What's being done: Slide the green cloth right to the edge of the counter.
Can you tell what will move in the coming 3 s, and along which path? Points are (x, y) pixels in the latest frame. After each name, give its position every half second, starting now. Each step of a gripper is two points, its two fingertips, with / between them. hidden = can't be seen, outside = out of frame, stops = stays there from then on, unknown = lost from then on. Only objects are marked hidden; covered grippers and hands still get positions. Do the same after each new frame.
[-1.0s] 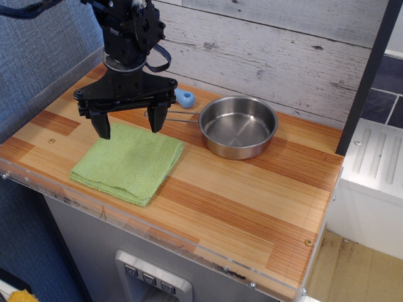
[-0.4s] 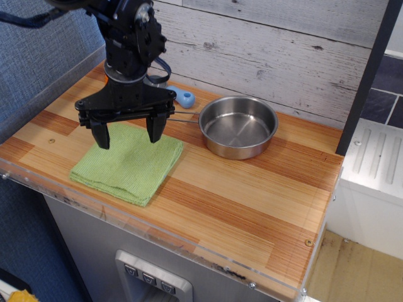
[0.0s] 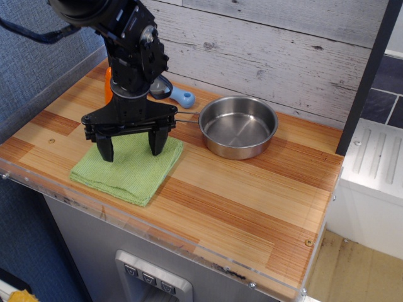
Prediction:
green cloth: (128, 162) (134, 168) (141, 173) (196, 181) (245, 190) (267, 199) (271, 203)
steel pan with wire handle: (236, 126) (236, 126) (236, 126) (239, 125) (242, 118) stops
black robot gripper: (109, 162)/(156, 155) (117, 172)/(163, 163) (126, 182)/(170, 171) (179, 186)/(225, 179) (227, 196)/(275, 194) (248, 202)/(298, 203) (253, 204)/(302, 206)

